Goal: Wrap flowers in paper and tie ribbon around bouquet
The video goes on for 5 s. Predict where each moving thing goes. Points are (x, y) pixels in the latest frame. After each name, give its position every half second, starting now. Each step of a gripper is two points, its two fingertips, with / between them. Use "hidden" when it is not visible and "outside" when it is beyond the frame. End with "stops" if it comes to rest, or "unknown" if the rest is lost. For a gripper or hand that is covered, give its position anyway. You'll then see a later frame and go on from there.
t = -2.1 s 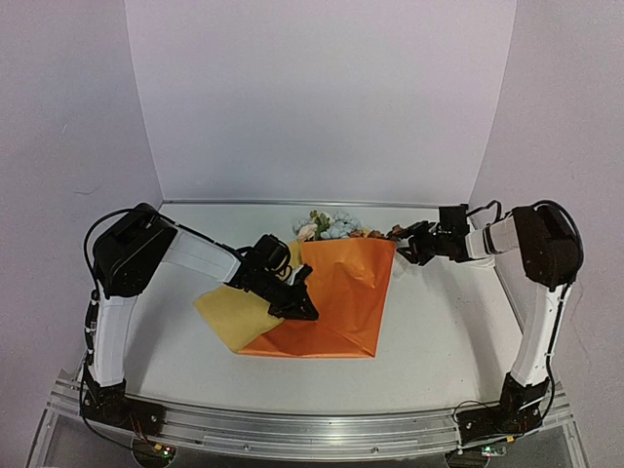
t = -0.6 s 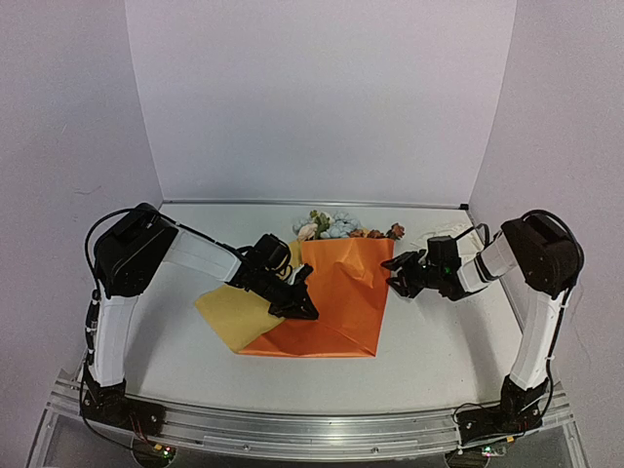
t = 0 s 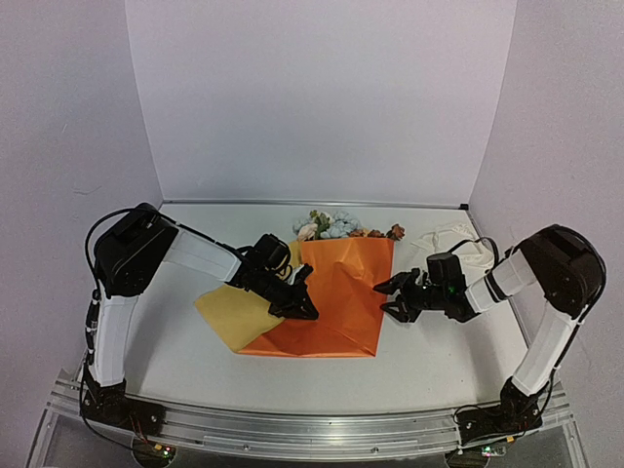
left gripper: (317, 319)/(319, 315) (317, 319)/(319, 315) (317, 319)/(319, 315) (312, 317)/(315, 312) (287, 305)/(296, 299) (266, 325)/(278, 316) (247, 352)/(260, 340) (248, 349)/(259, 337) (258, 338)/(268, 328) (287, 342)/(293, 336) (281, 357)/(287, 352)
right gripper: (372, 288)/(379, 306) (366, 313)/(374, 332) (361, 333)/(371, 351) (360, 340)/(371, 355) (354, 320)/(361, 325) (357, 325)/(363, 328) (362, 336)/(368, 340) (343, 349)/(349, 354) (334, 351)/(341, 355) stops

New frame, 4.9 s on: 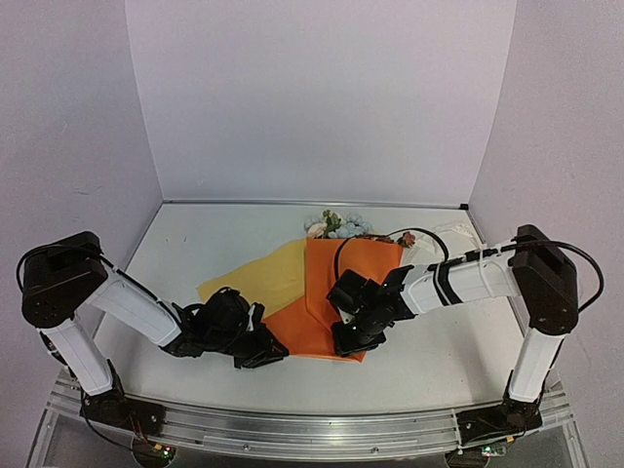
left gripper: (284, 358)/(290, 353) (274, 355)/(280, 349) (285, 349)/(290, 344) (267, 350)/(272, 345) (244, 348)/(249, 341) (221, 347)/(228, 338) (224, 347)/(234, 336) (229, 342)/(236, 333) (234, 336)/(239, 329) stops
right gripper: (334, 353)/(341, 357) (335, 354)/(342, 357) (336, 354)/(342, 358) (336, 355)/(342, 358) (336, 356)/(342, 359) (336, 355)/(342, 359) (332, 351)/(339, 355) (329, 343)/(335, 346) (325, 335)/(331, 338) (321, 330)/(328, 333) (316, 339)/(322, 342)

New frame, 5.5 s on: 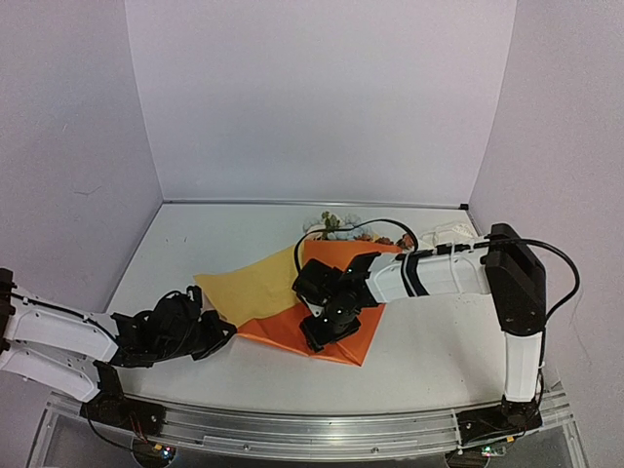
orange and yellow wrapping paper: (309, 296) (314, 295) (320, 293) (331, 292) (340, 289) stops
left gripper: (235, 333)/(237, 330) (248, 320)/(250, 316) (260, 316)/(261, 312) (287, 307)/(288, 303) (321, 308)/(322, 304) (343, 318)/(344, 314) (355, 321)/(356, 317) (348, 323)/(350, 319) (337, 327)/(338, 323) (327, 333)/(328, 329) (324, 352)/(326, 348)
right gripper: (310, 348)/(317, 352) (306, 355)/(312, 358) (310, 339)/(316, 343) (338, 333)/(345, 337) (349, 342)/(355, 346) (365, 325)/(373, 332) (360, 296)/(368, 302) (362, 291)/(370, 296) (371, 295)/(377, 300) (377, 297)/(383, 302) (374, 289)/(381, 294)

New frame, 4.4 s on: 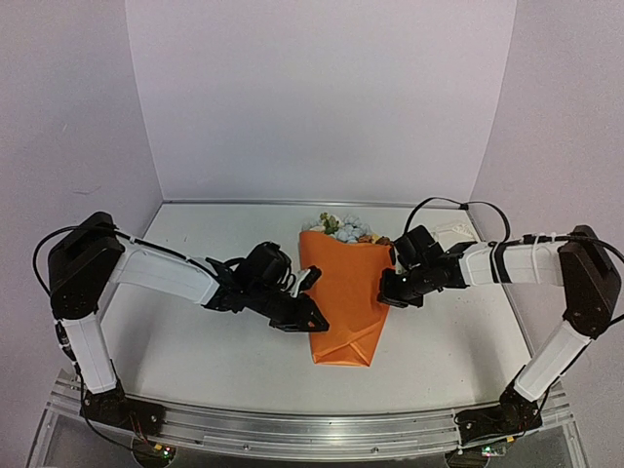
left gripper: (328, 330)/(329, 326) (324, 352)/(326, 348) (323, 355)/(326, 351) (322, 356)/(324, 352) (328, 358)/(330, 354) (325, 371)/(328, 366) (325, 366)/(328, 362) (326, 363)/(329, 359) (324, 361)/(327, 357) (320, 352)/(324, 348) (316, 344)/(321, 339)
right gripper: (377, 298)/(383, 303) (374, 289)/(381, 293) (372, 290)/(379, 295) (371, 313)/(380, 318) (377, 321)/(381, 325) (378, 322)/(382, 326) (379, 322)/(383, 326) (379, 323)/(383, 327) (373, 324)/(378, 328) (357, 328)/(363, 332) (343, 332)/(349, 336)

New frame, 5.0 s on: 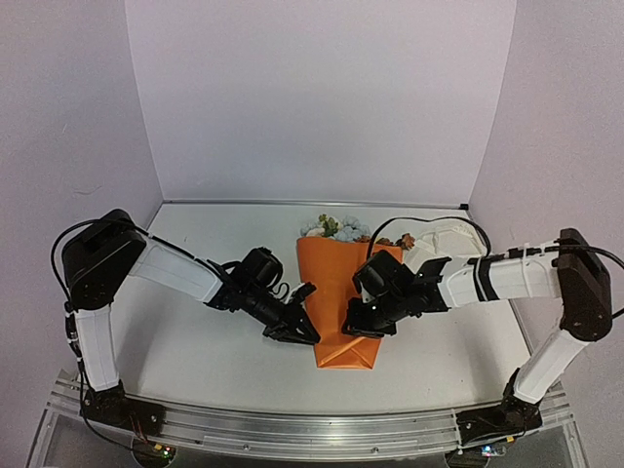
left gripper: (316, 344)/(321, 339) (321, 344)/(326, 339) (320, 336)/(324, 331) (314, 323)/(318, 316) (309, 309)/(312, 302) (314, 322)/(317, 316) (320, 339)/(324, 332) (323, 346)/(326, 340) (322, 346)/(326, 340) (322, 346)/(326, 340) (319, 337)/(322, 330)
right gripper: (342, 331)/(349, 335) (350, 343)/(355, 347) (348, 345)/(354, 349) (349, 348)/(355, 351) (351, 350)/(357, 353) (350, 352)/(356, 356) (348, 355)/(355, 358) (346, 355)/(353, 359) stops

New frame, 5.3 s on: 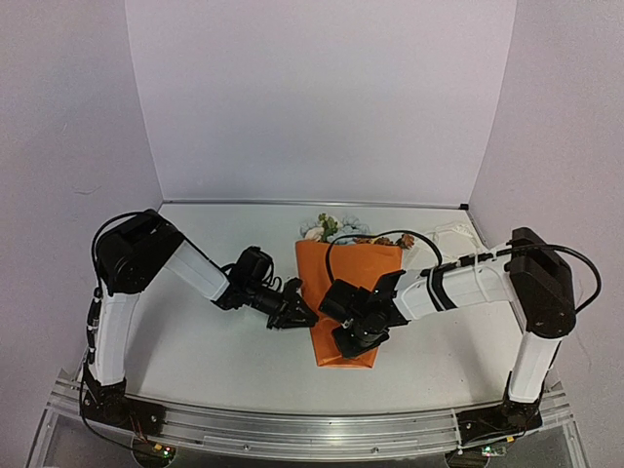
orange and yellow wrapping paper: (347, 298) (348, 298) (348, 298) (347, 298) (347, 297) (345, 297) (343, 296) (331, 293) (316, 293) (306, 298) (304, 297)
bunch of artificial flowers: (344, 253) (344, 253) (344, 253) (344, 253) (344, 253) (344, 253) (343, 252) (337, 251) (329, 252) (317, 255) (308, 254)
left gripper: (315, 326)/(319, 319) (316, 307)/(320, 301) (312, 285)/(316, 279) (299, 258)/(303, 253) (282, 245)/(287, 238) (282, 247)/(288, 239) (299, 275)/(305, 266) (287, 284)/(294, 276) (272, 303)/(279, 296) (263, 327)/(269, 321) (269, 340)/(275, 335)
right gripper: (341, 355)/(348, 358) (342, 356)/(349, 359) (342, 357)/(349, 360) (343, 357)/(349, 361) (348, 347)/(355, 352) (362, 309)/(375, 315) (365, 321)/(383, 327) (354, 321)/(366, 324) (341, 325)/(349, 327) (331, 331)/(337, 331) (330, 329)/(335, 329)

